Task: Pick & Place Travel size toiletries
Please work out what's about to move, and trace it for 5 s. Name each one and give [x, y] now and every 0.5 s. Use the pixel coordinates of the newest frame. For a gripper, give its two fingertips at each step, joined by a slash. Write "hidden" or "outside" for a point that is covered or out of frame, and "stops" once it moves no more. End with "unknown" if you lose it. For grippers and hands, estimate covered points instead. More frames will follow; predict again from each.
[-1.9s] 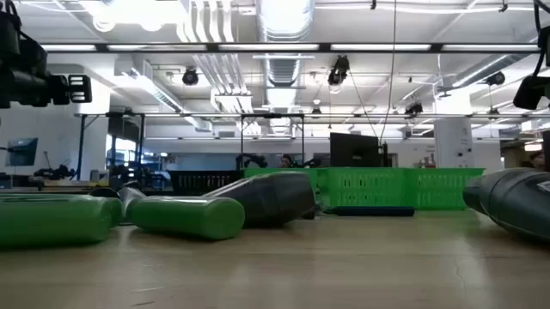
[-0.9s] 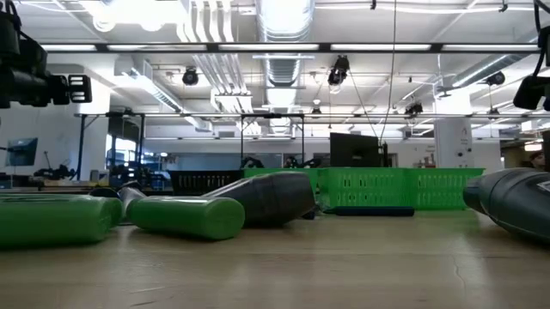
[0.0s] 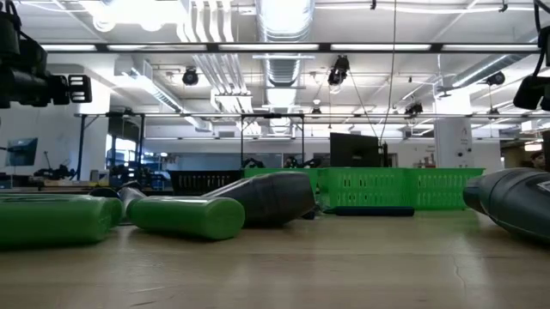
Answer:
robot's right gripper: outside [456, 98]/[465, 109] [436, 66]/[434, 79] [428, 35]/[426, 46] [376, 41]/[375, 48] [366, 38]/[365, 46] [370, 12]/[368, 26] [443, 84]/[461, 115] [470, 134]/[518, 157] [489, 199]/[528, 194] [494, 224]/[532, 224]

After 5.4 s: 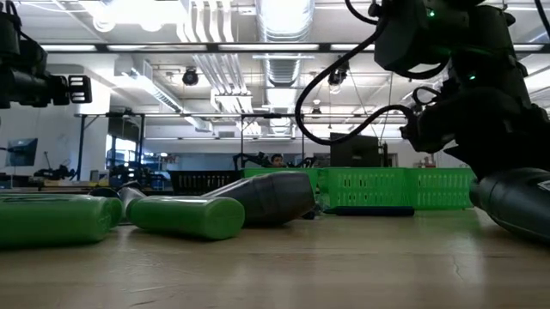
dark gray bottle: [519, 195] [455, 118] [418, 133] [424, 157] [426, 157] [433, 173] [442, 197] stops
robot's right gripper: [514, 223]/[532, 221] [402, 103]/[427, 116] [394, 143]/[416, 150] [399, 164]/[421, 168] [400, 163]/[421, 167] [406, 164]/[433, 168] [403, 142]/[436, 148] [465, 136]/[523, 144] [453, 164]/outside [483, 190]/outside [493, 226]/outside

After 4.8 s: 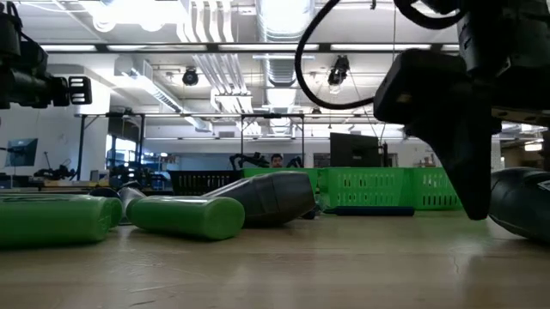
dark gray bottle: [538, 204] [545, 199] [508, 181] [441, 152] [418, 162] [421, 177] [426, 192] stops
robot's left gripper: [57, 95]/[66, 96] [57, 95]/[66, 96] [57, 95]/[66, 96] [57, 95]/[66, 96] [57, 95]/[66, 96] [57, 95]/[66, 96] [55, 94]/[64, 96] [39, 93]/[48, 97] [97, 100]/[100, 93] [129, 60]/[132, 54] [182, 77]/[185, 73]
robot's right gripper: [479, 219]/outside [542, 236]/outside [433, 130]/[471, 142] [407, 144]/[430, 146] [394, 168]/[416, 170] [386, 153]/[421, 158] [387, 123]/[416, 133] [389, 124]/[413, 132] [388, 125]/[414, 133] [383, 123]/[413, 133] [382, 123]/[412, 133]

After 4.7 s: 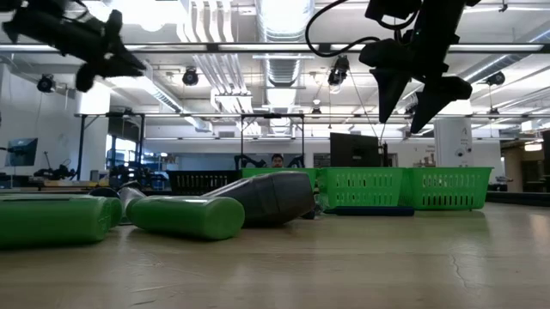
dark gray bottle: hidden hidden hidden hidden hidden hidden hidden hidden [256, 138] [275, 102] [302, 59]
robot's left gripper: [148, 73]/[151, 68] [195, 84]/[197, 83] [221, 111]/[224, 110] [196, 127]/[192, 122] [205, 155]/[191, 147] [218, 186]/[203, 184] [216, 214]/[202, 218] [224, 216]/[215, 221] [234, 172]/[228, 174] [262, 73]/[268, 68] [291, 72]/[298, 68]
robot's right gripper: [382, 122]/[412, 133] [383, 123]/[411, 133] [389, 122]/[411, 133] [393, 119]/[413, 133] [419, 116]/[432, 129] [422, 117]/[431, 127] [408, 113]/[422, 125] [401, 110]/[415, 124] [386, 86]/[399, 115] [320, 29]/[339, 77] [317, 24]/[337, 72]

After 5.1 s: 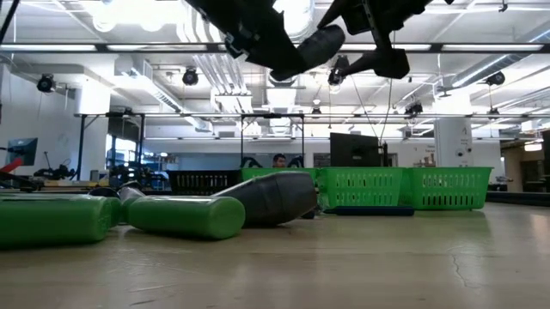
dark gray bottle: [308, 53] [320, 55] [322, 55] [346, 77] [377, 101] [428, 130] [434, 156] [437, 171] stops
robot's left gripper: [295, 72]/[302, 69] [305, 74]/[313, 70] [307, 72]/[316, 69] [305, 74]/[316, 71] [267, 102]/[278, 100] [266, 102]/[276, 103] [260, 115]/[268, 118] [259, 126]/[264, 124] [255, 132]/[244, 119] [265, 165]/[263, 155] [256, 200]/[255, 204]
robot's right gripper: [319, 30]/[340, 76] [319, 29]/[340, 76] [321, 36]/[337, 71] [322, 53]/[334, 76] [386, 92]/[401, 99] [425, 125]/[444, 124] [430, 151]/[450, 144] [429, 138]/[461, 133] [433, 106]/[461, 110] [441, 114]/[462, 114] [444, 116]/[463, 116]

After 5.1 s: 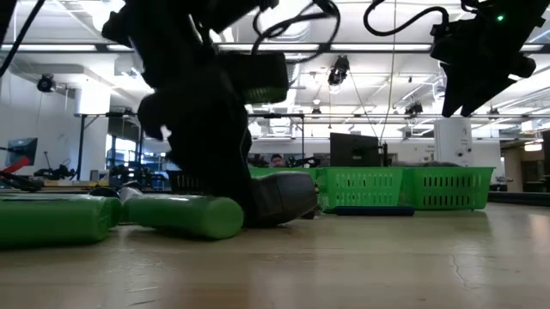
dark gray bottle: [264, 200] [290, 137] [315, 74] [338, 57] [353, 50] [380, 68] [412, 92] [437, 115] [449, 136] [460, 153] [458, 156]
robot's left gripper: [254, 213]/[252, 221] [266, 202]/[265, 206] [312, 80]/[319, 76] [338, 64]/[346, 65] [352, 56]/[360, 56] [351, 59]/[359, 58] [322, 69]/[329, 72] [263, 89]/[273, 85] [225, 93]/[238, 85] [210, 114]/[223, 103] [163, 143]/[168, 130]
robot's right gripper: [445, 116]/[462, 116] [447, 117]/[463, 117] [407, 44]/[425, 74] [372, 19]/[390, 60] [358, 23]/[379, 65] [346, 33]/[360, 62] [372, 51]/[387, 73] [423, 108]/[442, 115] [432, 148]/[455, 151] [435, 152]/[466, 157] [435, 135]/[467, 141]

